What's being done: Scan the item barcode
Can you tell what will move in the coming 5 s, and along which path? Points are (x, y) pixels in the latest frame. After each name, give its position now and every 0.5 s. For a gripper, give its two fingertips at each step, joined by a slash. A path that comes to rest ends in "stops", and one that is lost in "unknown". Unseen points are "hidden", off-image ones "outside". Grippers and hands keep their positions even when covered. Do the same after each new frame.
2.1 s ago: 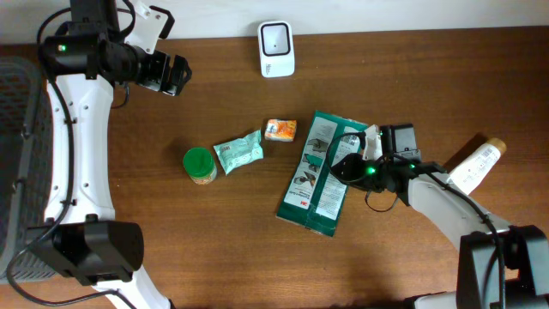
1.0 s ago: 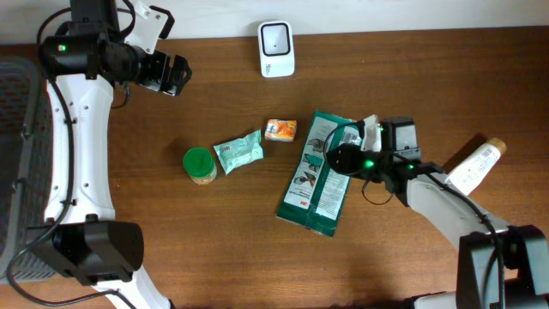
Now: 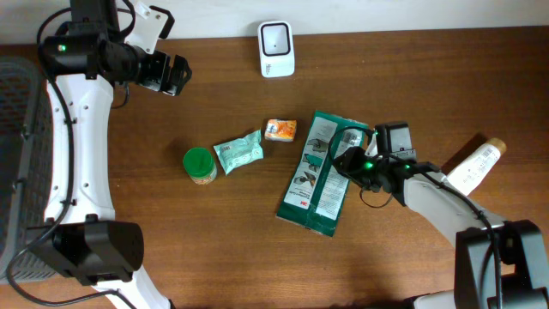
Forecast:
large green 3M package: (322, 173) (322, 173) (318, 170) (302, 157) (298, 151) stops
small orange packet: (280, 130) (280, 130) (279, 129) (274, 125) (271, 121) (271, 121) (271, 121) (271, 121) hidden hidden hidden
robot's left gripper: (148, 61)/(189, 74) (148, 61)/(189, 74) (148, 61)/(189, 74) (148, 61)/(189, 74) (132, 62)/(177, 75) (148, 59)/(189, 72) (235, 84)/(235, 84) (276, 120)/(276, 120) (287, 135)/(287, 135) (288, 142)/(288, 142) (289, 142)/(289, 142)
robot's right gripper: (334, 163)/(346, 170) (335, 170)/(346, 178) (334, 173)/(347, 181) (325, 154)/(325, 154) (323, 153)/(323, 153) (323, 153)/(323, 153) (322, 153)/(322, 153) (322, 153)/(322, 153) (321, 153)/(321, 153) (317, 154)/(317, 155) (303, 151)/(314, 159)

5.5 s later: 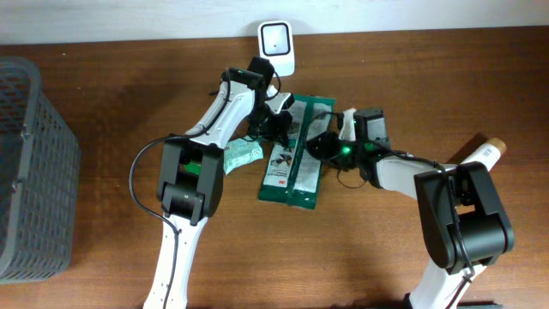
large green 3M package: (298, 151) (296, 150) (295, 146) (293, 144) (292, 136) (291, 126) (289, 139) (283, 103) (301, 69) (324, 30) (312, 48)
robot's left gripper: (289, 143)/(289, 143) (294, 145)/(294, 145) (296, 143)/(296, 143) (295, 143)/(295, 143) (283, 107)/(283, 107) (182, 65)/(201, 63) (142, 68)/(181, 61) stops
robot's right gripper: (306, 146)/(313, 150) (305, 160)/(315, 168) (299, 153)/(302, 154) (296, 149)/(298, 150) (303, 148)/(303, 148) (302, 136)/(302, 136) (296, 147)/(296, 146) (286, 115)/(286, 115) (306, 67)/(307, 67) (328, 41)/(328, 41) (323, 56)/(323, 56)

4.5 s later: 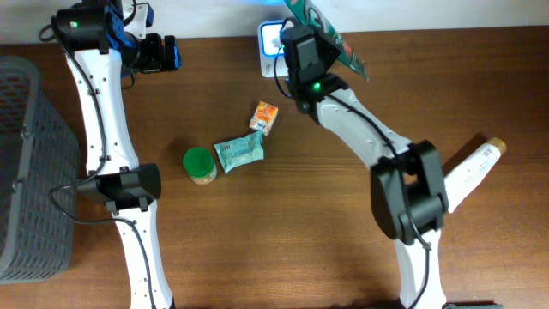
large green 3M package: (324, 30) (312, 48) (317, 40) (322, 31) (317, 35) (397, 103) (435, 152) (441, 164) (438, 160) stops
robot's right gripper: (328, 41)/(328, 41) (323, 56)/(323, 56) (326, 53)/(326, 52) (330, 43)/(330, 43) (326, 65)/(326, 65) (404, 114)/(404, 114) (453, 160)/(460, 166) (445, 135)/(470, 150) (314, 87)/(336, 92) (266, 117)/(278, 122) (265, 120)/(269, 122)

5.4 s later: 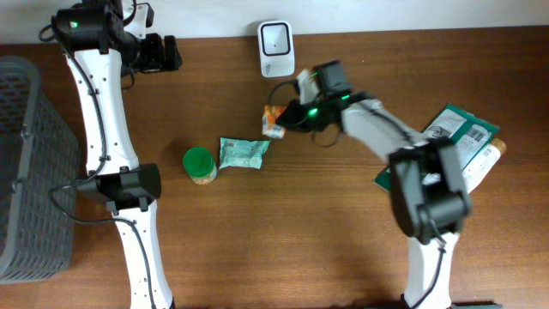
large green 3M package: (437, 159) (437, 159) (436, 159) (435, 158) (433, 157) (432, 157) (432, 157) (432, 157) (431, 156) (428, 155) (426, 154)
small orange packet: (274, 121) (295, 101) (311, 88) (313, 108) (346, 52) hidden hidden hidden (355, 94) (400, 125) (455, 161)
robot's right gripper: (279, 120)/(279, 120) (294, 95)/(294, 95) (314, 87)/(314, 87) (315, 109)/(315, 109) (358, 57)/(358, 57) (304, 18)/(304, 17) (291, 34)/(291, 34) (289, 46)/(289, 46) (324, 62)/(324, 62) (416, 131)/(416, 131) (443, 152)/(476, 166)

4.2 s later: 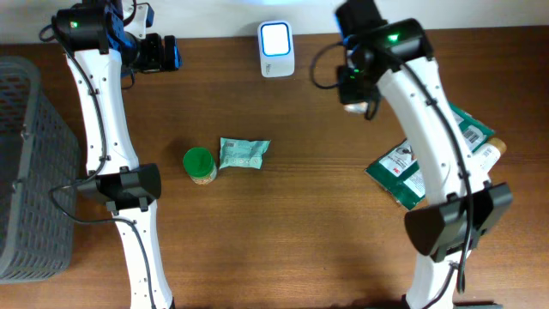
small orange packet: (355, 94) (430, 145) hidden hidden (449, 165) (449, 165) (449, 165) hidden (449, 165) hidden (449, 165)
light teal wipes pouch: (243, 153) (243, 153) (243, 153) (243, 153) (243, 153) (239, 154) (247, 148) (274, 131) (332, 95) (312, 101) (279, 9)
robot's right gripper: (363, 96)/(363, 96) (448, 146)/(448, 146) (436, 139)/(468, 154) (328, 113)/(358, 119) (255, 131)/(282, 138) (241, 146)/(261, 152) (245, 152)/(246, 152) (285, 121)/(285, 121) (345, 88)/(345, 88) (328, 91)/(328, 91) (287, 3)/(288, 2)

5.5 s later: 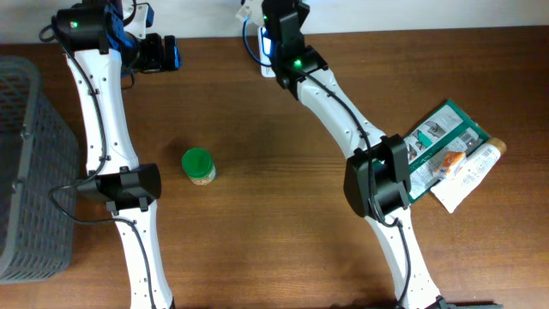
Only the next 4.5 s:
light teal wipes pouch: hidden hidden hidden (297, 31) (348, 81) (397, 131) (416, 161) (415, 168) stops
robot's right gripper: outside (282, 4)/(282, 3) (279, 7)/(279, 6) (282, 4)/(283, 4) (330, 42)/(331, 42) (423, 124)/(423, 124) (422, 148)/(442, 154) (391, 110)/(419, 116) (239, 122)/(265, 110) (219, 132)/(254, 116)

